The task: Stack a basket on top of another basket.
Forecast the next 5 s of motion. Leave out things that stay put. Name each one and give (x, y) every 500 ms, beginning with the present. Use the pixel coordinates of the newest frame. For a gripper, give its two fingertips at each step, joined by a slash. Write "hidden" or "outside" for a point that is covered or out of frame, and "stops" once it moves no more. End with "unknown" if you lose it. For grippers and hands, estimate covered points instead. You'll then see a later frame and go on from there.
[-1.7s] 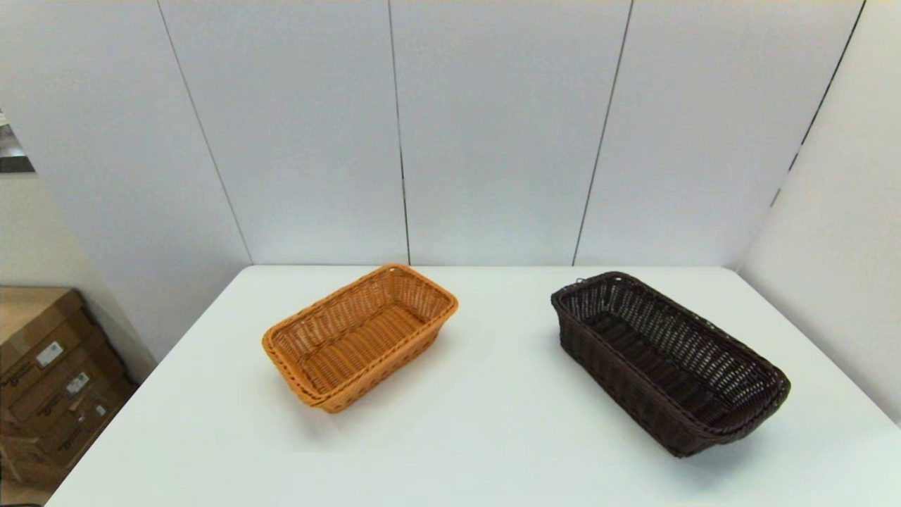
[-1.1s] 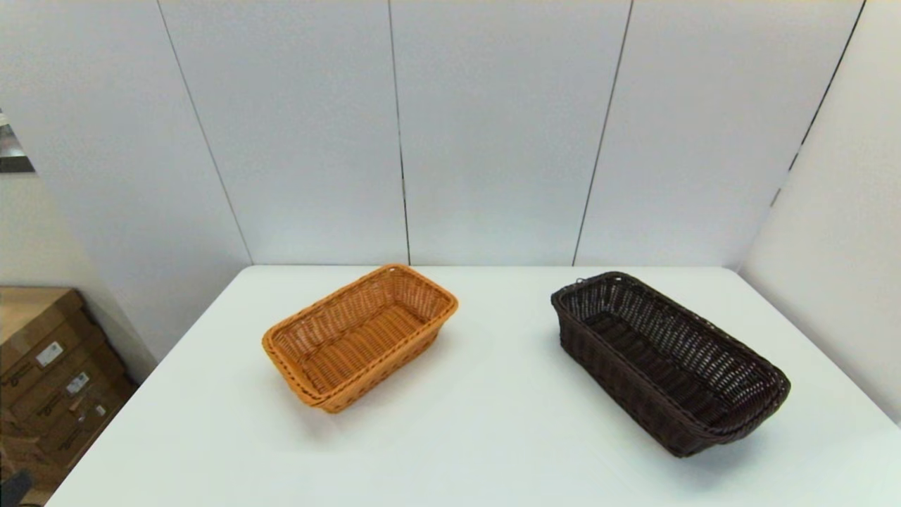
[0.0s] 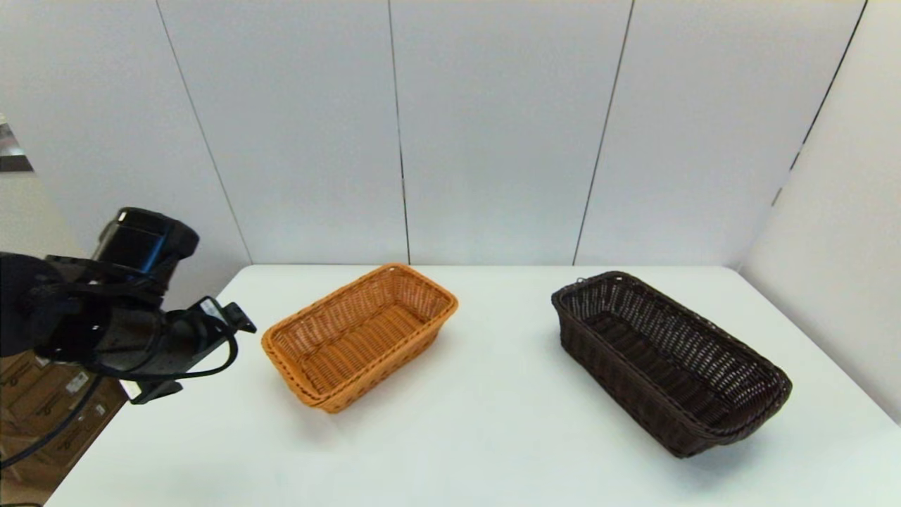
orange wicker basket: (360, 339) (360, 339) (360, 339) (360, 339) (360, 339) (359, 338) (360, 330) (363, 316) (376, 312) (412, 333) (447, 342)
robot's left gripper: (184, 386)/(252, 333) (232, 403)/(294, 355) (258, 404)/(314, 359) (268, 410)/(320, 365) (272, 416)/(323, 372) (292, 395)/(307, 381) (297, 384)/(303, 377) (302, 359)/(309, 352) (291, 358)/(299, 352) (323, 361)/(332, 357) (362, 355)/(371, 352)

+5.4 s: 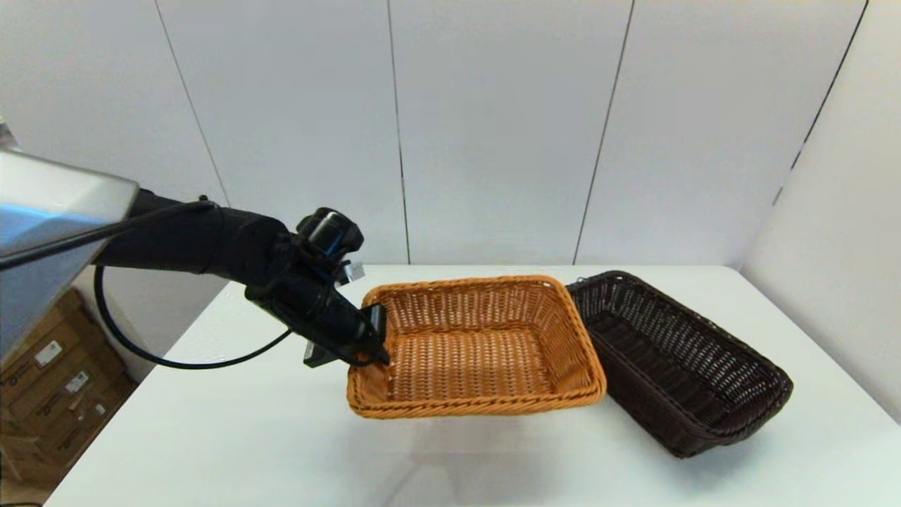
orange wicker basket: (476, 349) (480, 379) (483, 383) (483, 384) (483, 388) stops
robot's left gripper: (379, 366)/(387, 363) (388, 388)/(396, 386) (391, 390)/(399, 388) (391, 390)/(399, 388) (391, 396)/(399, 394) (388, 402)/(404, 397) (376, 395)/(417, 384) (357, 370)/(409, 355) (305, 343)/(365, 323) (200, 371)/(275, 350) (35, 467)/(128, 449)

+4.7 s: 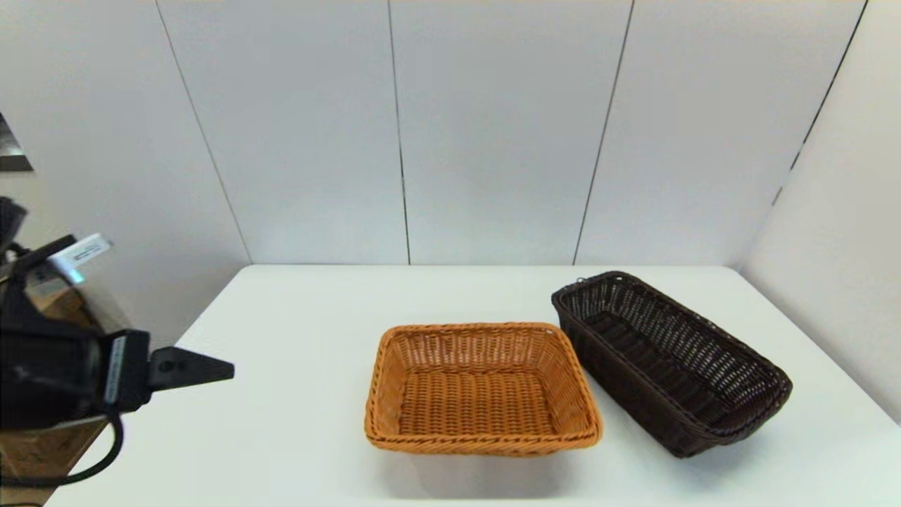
robot's left gripper: (149, 394)/(232, 373) outside outside outside outside outside outside stops
robot's right gripper: outside outside outside outside outside outside outside outside (764, 347)/(865, 398) (725, 367)/(815, 427) (714, 385)/(797, 444)

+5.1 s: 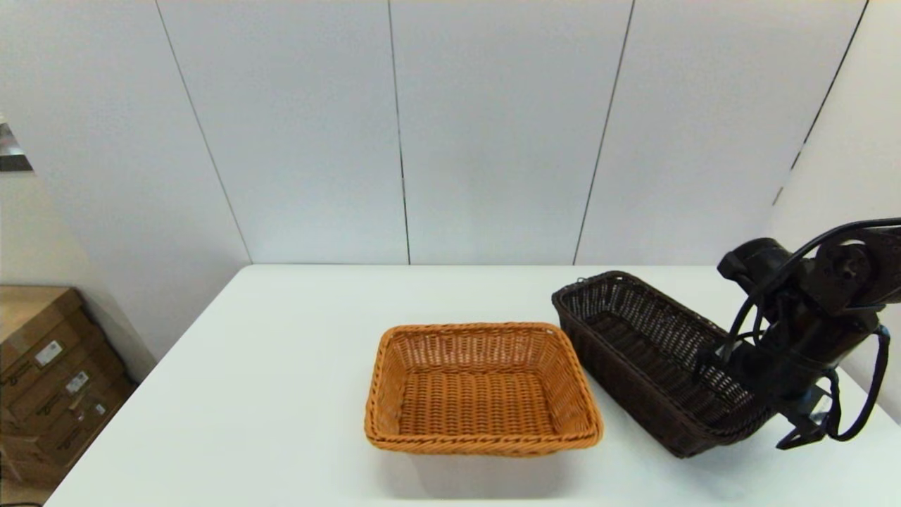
dark brown wicker basket: (667, 363) (667, 363) (667, 363) (666, 359) (665, 353) (667, 347) (678, 332) (690, 302) (671, 308) (634, 327) (582, 334)
robot's right gripper: (702, 384)/(780, 443) (695, 394)/(768, 455) (699, 398)/(764, 455) (723, 422)/(732, 431) (726, 408)/(734, 417) (734, 391)/(742, 399) (743, 378)/(750, 387) (761, 349)/(768, 359) (773, 340)/(781, 349) (745, 363)/(754, 370) (685, 357)/(694, 363)

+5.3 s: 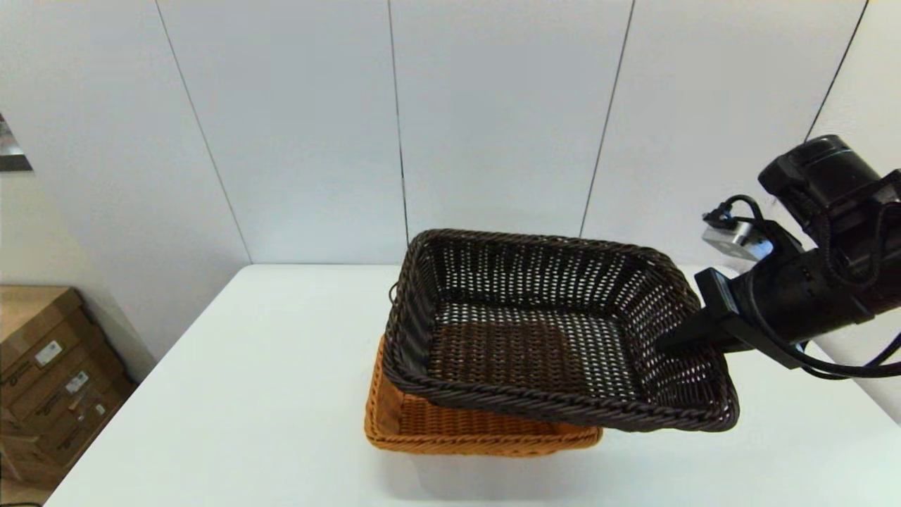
dark brown wicker basket: (555, 331) (521, 339) (487, 347) (477, 349) (476, 354) (483, 357) (487, 360) (483, 363) (477, 366) stops
robot's right gripper: (662, 348)/(671, 353) (609, 346)/(617, 349) (576, 343)/(583, 345) (564, 343)/(571, 346) (562, 351)/(569, 353) (573, 351)/(581, 354) (574, 358)/(582, 360) (568, 360)/(575, 363) (565, 369)/(572, 371) (563, 377)/(571, 379) (556, 371)/(579, 378)

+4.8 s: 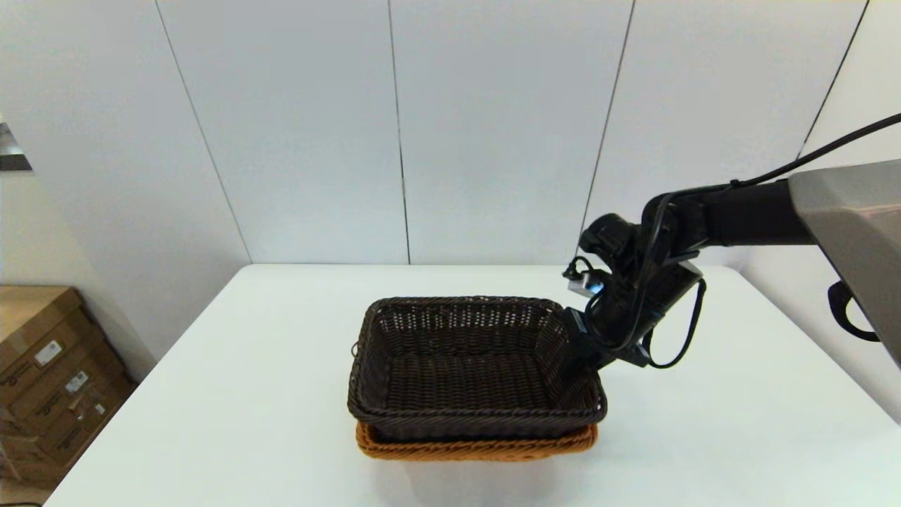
robot's right gripper: (563, 376)/(572, 379) (552, 358)/(590, 371) (560, 321)/(610, 340) (652, 276)/(713, 307) (878, 297)/outside outside outside outside outside outside outside

